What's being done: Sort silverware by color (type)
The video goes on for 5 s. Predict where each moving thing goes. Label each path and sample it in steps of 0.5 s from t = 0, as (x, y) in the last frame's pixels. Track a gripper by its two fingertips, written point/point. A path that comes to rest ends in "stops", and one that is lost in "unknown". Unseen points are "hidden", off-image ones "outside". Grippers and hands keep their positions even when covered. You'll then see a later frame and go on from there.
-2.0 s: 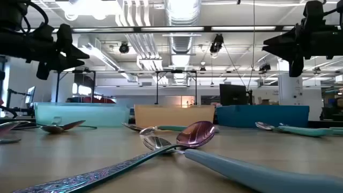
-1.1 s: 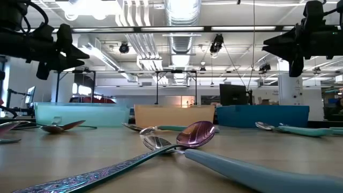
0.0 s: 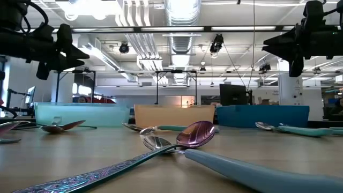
robot's right gripper: (263, 50)/(263, 53) (263, 50)/(263, 53) (263, 50)/(263, 53) (263, 50)/(263, 53) (263, 50)/(263, 53) (263, 50)/(263, 53) (263, 50)/(263, 53) (263, 50)/(263, 53) (263, 50)/(263, 53) (264, 37)/(263, 42) (265, 16)/(264, 21)

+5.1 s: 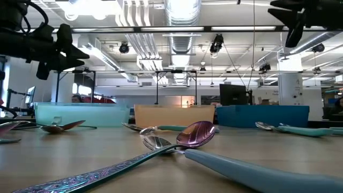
robot's left gripper: (84, 62)/(88, 57) (84, 62)/(88, 57) (81, 63)/(86, 58) (82, 63)/(87, 57) (85, 58)/(88, 50) (84, 60)/(87, 52) (85, 62)/(88, 55) (94, 45)/(95, 36) (110, 55)/(113, 48) (112, 64)/(115, 57) (112, 52)/(114, 44)
robot's right gripper: (263, 11)/(262, 16) (249, 29)/(250, 32) (242, 42)/(243, 45) (239, 52)/(239, 55) (238, 54)/(239, 57) (238, 54)/(239, 57) (238, 56)/(239, 59) (238, 56)/(238, 59) (232, 59)/(233, 61) (218, 82)/(218, 83) (204, 113)/(204, 113)

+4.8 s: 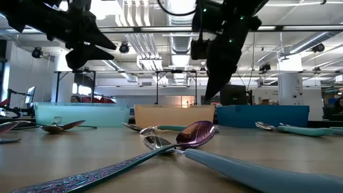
blue-gray handled spoon: (180, 130) (180, 130) (177, 130) (177, 130) (177, 130) (182, 129) (188, 99) (227, 86) hidden hidden hidden
robot's left gripper: (113, 57)/(115, 48) (110, 40)/(110, 31) (102, 23)/(100, 12) (101, 21)/(99, 10) (101, 21)/(99, 11) (101, 22)/(99, 12) (102, 26)/(101, 16) (104, 31)/(104, 22) (105, 31)/(104, 22) (106, 30)/(105, 21) (107, 29)/(106, 19)
robot's right gripper: (206, 100)/(206, 101) (201, 119)/(201, 120) (195, 125)/(195, 125) (193, 122)/(194, 122) (195, 128)/(195, 128) (199, 132)/(200, 131) (192, 99)/(192, 99) (234, 81)/(235, 81) (269, 103)/(270, 103) (250, 101)/(255, 101) (211, 86)/(212, 89)

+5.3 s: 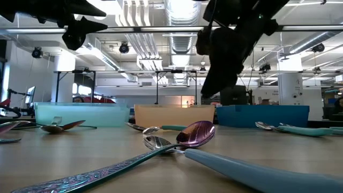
green-handled spoon: (165, 128) (163, 128) (161, 128) (161, 128) (162, 127) (165, 116) (160, 67) (126, 36) (128, 45) (130, 53) (145, 71)
gray-handled spoon: (161, 129) (159, 129) (154, 129) (154, 129) (155, 129) (157, 128) (162, 128) stops
robot's left gripper: (107, 26)/(105, 16) (103, 23)/(101, 11) (102, 17)/(99, 6) (102, 17)/(99, 6) (102, 18)/(99, 7) (93, 57)/(92, 48) (115, 60)/(115, 53) (125, 43)/(125, 37) (131, 35)/(131, 34) (132, 45)/(133, 44) (146, 65)/(147, 64)
robot's right gripper: (201, 95)/(202, 98) (188, 128)/(190, 127) (188, 127)/(189, 125) (187, 124)/(188, 122) (193, 136)/(193, 133) (194, 125)/(194, 124) (165, 68)/(167, 68) (139, 51)/(141, 51) (138, 49)/(139, 50) (146, 52)/(151, 53) (173, 62)/(178, 60)

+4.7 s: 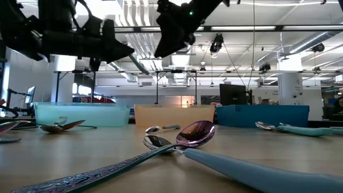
green-handled spoon: (130, 56) (155, 80) (156, 96) hidden hidden hidden hidden hidden hidden hidden hidden
iridescent purple spoon: (47, 125) (47, 125) (47, 125) (47, 125) (47, 125) (47, 125) (47, 125) (47, 125) (47, 125) (43, 115) (60, 78)
green-handled spoon: (55, 125) (55, 125) (55, 125) (55, 125) (55, 125) (55, 125) (55, 125) (55, 125) (55, 125) (56, 120) (47, 127)
robot's left gripper: (133, 53)/(134, 52) (156, 74)/(157, 74) (158, 84)/(162, 82) (155, 74)/(158, 70) (141, 81)/(142, 76) (108, 103)/(108, 100) (42, 104)/(42, 103) (30, 116)/(31, 117) (28, 129)/(28, 130) (32, 117)/(32, 117) (63, 80)/(63, 80)
robot's right gripper: (159, 56)/(164, 56) (178, 67)/(182, 65) (190, 82)/(193, 79) (191, 84)/(195, 81) (191, 84)/(194, 82) (202, 95)/(205, 92) (207, 103)/(210, 100) (204, 102)/(208, 99) stops

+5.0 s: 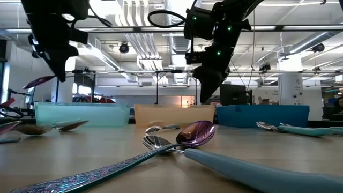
iridescent purple spoon: (60, 78) (70, 79) hidden hidden hidden hidden hidden hidden hidden hidden hidden
green-handled spoon: (298, 130) (298, 130) (298, 130) (298, 130) (298, 130) (298, 130) (298, 130) (298, 130) (296, 130) (295, 124) (289, 112)
teal-handled spoon: (310, 130) (310, 130) (310, 130) (310, 130) (310, 130) (310, 130) (310, 130) (310, 130) (311, 130) (316, 124) (322, 105)
shiny metal spoon: (316, 128) (316, 128) (316, 128) (316, 128) (316, 128) (316, 128) (316, 128) (316, 128) (316, 128) (323, 129) (332, 129)
robot's left gripper: (63, 80)/(63, 80) (70, 81)/(70, 82) (79, 83)/(81, 84) (90, 85)/(94, 87) (115, 82)/(117, 81) stops
robot's right gripper: (202, 102)/(206, 99) (201, 101)/(205, 98) (204, 102)/(207, 99) (221, 103)/(224, 100) (232, 106)/(231, 102) (274, 114)/(277, 111) (320, 127)/(323, 123) (320, 130)/(323, 128) (322, 140)/(324, 138) (324, 131)/(324, 130) (331, 105)/(331, 105)

